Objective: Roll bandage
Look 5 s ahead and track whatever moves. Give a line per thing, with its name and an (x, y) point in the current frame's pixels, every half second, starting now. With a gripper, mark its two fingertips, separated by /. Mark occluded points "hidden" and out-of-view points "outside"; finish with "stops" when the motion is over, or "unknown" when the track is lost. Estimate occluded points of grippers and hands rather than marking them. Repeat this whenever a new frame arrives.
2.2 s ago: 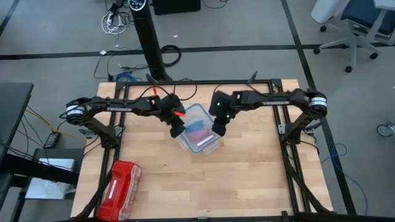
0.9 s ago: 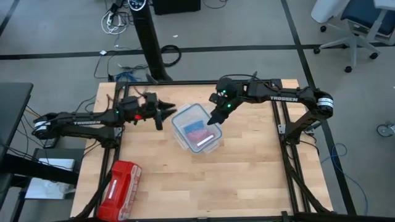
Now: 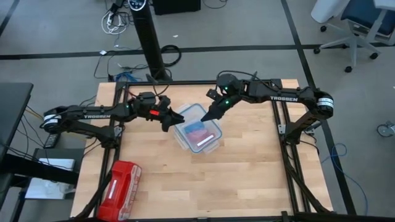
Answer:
robot's left gripper: (184, 119)/(184, 122) (186, 120)/(186, 123) (185, 116)/(186, 120) (190, 123)/(191, 127) (187, 126)/(188, 130) (180, 135)/(180, 138) (175, 139)/(175, 139) (176, 138)/(176, 138) (178, 135)/(178, 135) stops
robot's right gripper: (201, 121)/(201, 120) (201, 119)/(201, 119) (205, 128)/(205, 128) (206, 135)/(206, 135) (209, 119)/(210, 119) (215, 118)/(215, 118) (215, 116)/(215, 116) (214, 119)/(214, 119) (213, 119)/(213, 119) (214, 114)/(214, 114) (215, 111)/(215, 111)

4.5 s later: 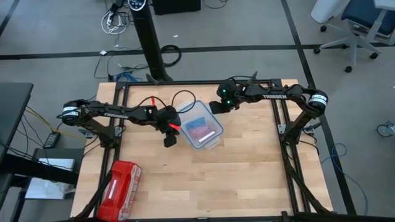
robot's left gripper: (179, 134)/(179, 134) (179, 134)/(179, 134) (184, 133)/(184, 133) (185, 134)/(185, 134) (187, 135)/(187, 135) (182, 132)/(182, 132) (186, 126)/(186, 126) (185, 111)/(185, 111) (189, 106)/(189, 106) stops
robot's right gripper: (214, 114)/(214, 114) (215, 111)/(215, 111) (213, 113)/(213, 113) (210, 118)/(210, 118) (210, 122)/(210, 122) (215, 119)/(215, 119) (217, 116)/(217, 116) (217, 129)/(217, 129) (218, 142)/(218, 142) (213, 149)/(213, 149) (214, 153)/(214, 153)

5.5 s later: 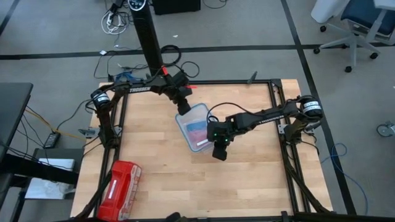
clear plastic container with blue-rimmed lid: (198, 128) (198, 128) (197, 127) (197, 128) (197, 128) (197, 126) (197, 125) (199, 125) (206, 122) (210, 120) (210, 120)
robot's left gripper: (187, 106)/(187, 106) (189, 108)/(189, 108) (187, 110)/(187, 110) (186, 114)/(186, 114) (188, 116)/(188, 116) (189, 117)/(189, 117) (190, 115)/(190, 115) (190, 115)/(190, 115) (197, 102)/(197, 102) (195, 99)/(195, 99) (193, 115)/(193, 115)
robot's right gripper: (215, 149)/(215, 149) (214, 148)/(214, 148) (213, 149)/(213, 149) (213, 146)/(213, 146) (211, 144)/(211, 144) (211, 142)/(211, 142) (210, 137)/(210, 137) (212, 142)/(212, 142) (216, 141)/(216, 141) (219, 134)/(219, 134) (229, 117)/(229, 117)

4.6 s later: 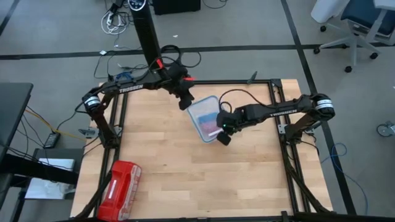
clear plastic container with blue-rimmed lid: (210, 120) (210, 120) (210, 120) (206, 121) (202, 123) stops
robot's left gripper: (195, 100)/(195, 100) (192, 117)/(192, 117) (185, 120)/(185, 120) (185, 119)/(185, 119) (187, 110)/(187, 110) (181, 95)/(181, 95) (158, 109)/(158, 109) (155, 103)/(155, 103) (156, 100)/(156, 100) (148, 109)/(148, 109) (149, 117)/(148, 117)
robot's right gripper: (224, 130)/(224, 130) (231, 114)/(231, 114) (232, 126)/(232, 126) (224, 133)/(224, 133) (226, 134)/(226, 134) (229, 106)/(229, 106) (262, 89)/(262, 89) (269, 100)/(269, 100) (266, 111)/(266, 111) (255, 125)/(255, 124) (252, 130)/(252, 130)

